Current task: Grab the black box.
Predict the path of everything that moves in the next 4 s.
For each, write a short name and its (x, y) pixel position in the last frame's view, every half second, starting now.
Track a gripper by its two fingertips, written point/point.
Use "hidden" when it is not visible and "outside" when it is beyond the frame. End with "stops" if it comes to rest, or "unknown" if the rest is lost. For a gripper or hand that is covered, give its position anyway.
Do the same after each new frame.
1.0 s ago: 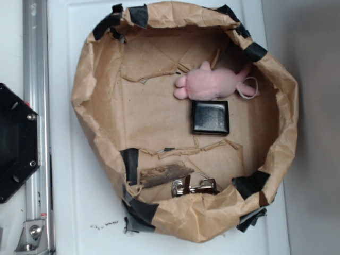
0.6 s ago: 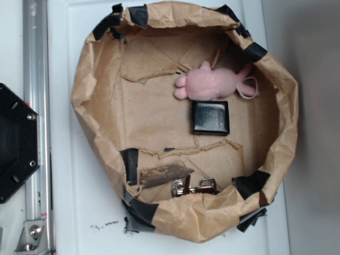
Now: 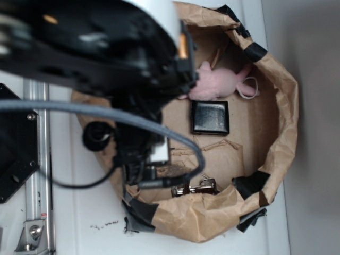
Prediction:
black robot gripper: (120, 90)/(167, 90) (136, 93)/(179, 93) (162, 95)/(202, 95) (188, 99)/(228, 101) (202, 103)/(241, 108) (196, 108)/(234, 116) (187, 112)/(224, 120) (188, 117)/(223, 127) (190, 122)/(222, 133)

